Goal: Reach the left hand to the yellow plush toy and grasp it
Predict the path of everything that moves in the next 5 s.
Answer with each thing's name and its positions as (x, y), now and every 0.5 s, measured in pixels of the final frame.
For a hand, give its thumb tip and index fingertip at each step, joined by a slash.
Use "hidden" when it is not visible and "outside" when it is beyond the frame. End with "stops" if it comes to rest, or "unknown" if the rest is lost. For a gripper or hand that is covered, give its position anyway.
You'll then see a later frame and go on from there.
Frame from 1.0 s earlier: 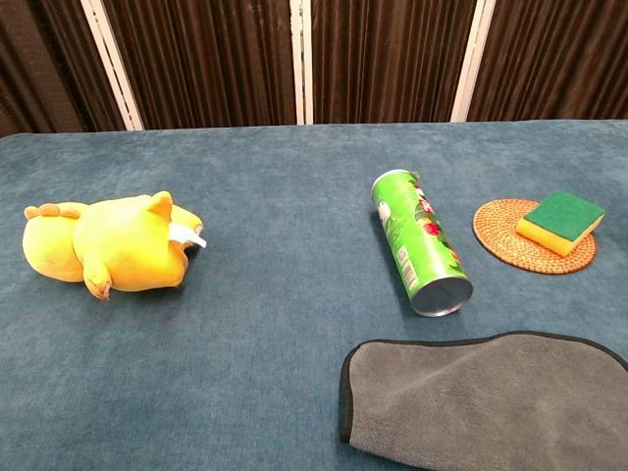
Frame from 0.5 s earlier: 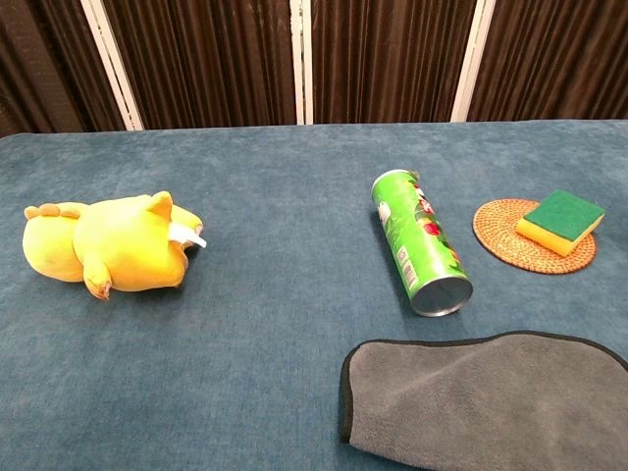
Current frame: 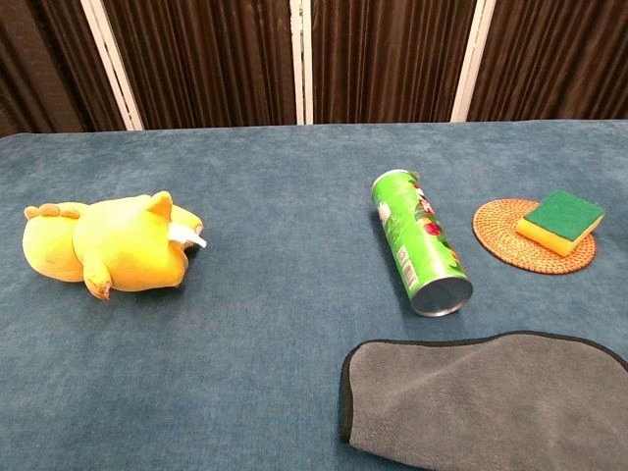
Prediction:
yellow plush toy: (113, 244) (113, 244) (113, 244) (126, 245) (135, 246) (125, 246) (117, 238) (114, 239) (130, 239) (115, 248) (112, 246)
left robot hand: outside (0, 200)/(7, 159) (31, 204)/(92, 166) (104, 235)/(159, 197) (143, 236)/(199, 199) (126, 238)/(175, 197) (85, 228)/(133, 188) (61, 214)/(113, 176) (112, 231)/(164, 191) (141, 218)/(194, 174) (23, 214)/(70, 145)

